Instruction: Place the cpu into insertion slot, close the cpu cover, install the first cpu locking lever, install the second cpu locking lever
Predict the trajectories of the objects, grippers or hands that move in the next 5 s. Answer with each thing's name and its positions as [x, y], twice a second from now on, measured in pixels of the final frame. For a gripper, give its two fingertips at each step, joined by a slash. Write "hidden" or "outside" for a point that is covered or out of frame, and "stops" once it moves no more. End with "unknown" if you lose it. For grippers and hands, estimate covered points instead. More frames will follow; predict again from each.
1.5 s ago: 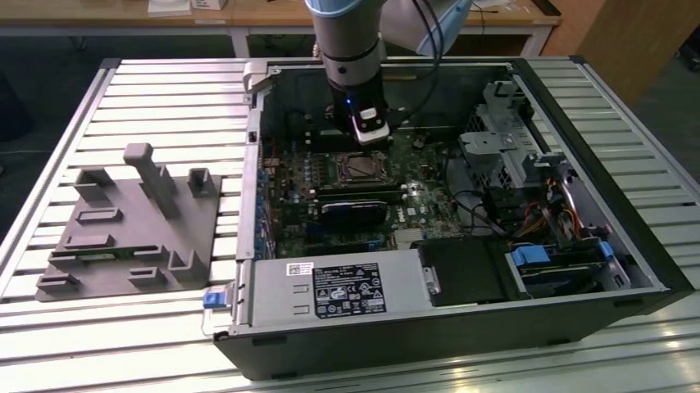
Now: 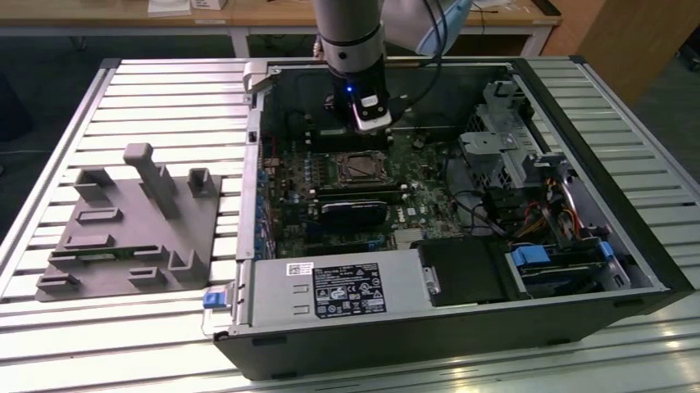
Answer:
gripper: [369, 146]/[368, 146] [369, 151]/[368, 151] [370, 157]/[370, 157] [370, 160]/[370, 160] [371, 165]/[371, 165] [372, 168]/[371, 168] [372, 168]/[371, 168] [366, 169]/[365, 169] [365, 170]/[365, 170] [366, 168]/[365, 168] [366, 163]/[366, 163]

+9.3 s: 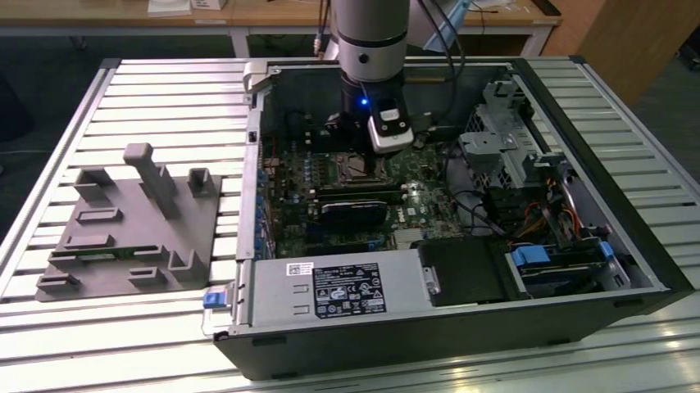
gripper: [370, 176]/[370, 176] [369, 176]/[368, 176] [366, 176]/[365, 176] [363, 177]/[363, 177] [361, 179]/[361, 179] [359, 182]/[358, 182] [355, 184]/[355, 184] [351, 184]/[351, 184] stops

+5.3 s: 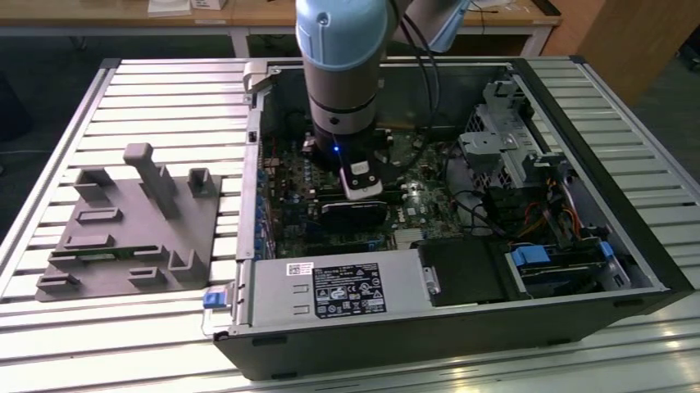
gripper: [347, 188]/[346, 188] [346, 187]/[345, 187] [344, 187]/[344, 187] [342, 186]/[342, 186] [339, 185]/[339, 185] [339, 184]/[338, 183] [339, 175]/[339, 175] [339, 166]/[339, 166] [340, 160]/[339, 160] [342, 167]/[342, 167] [348, 168]/[348, 168]

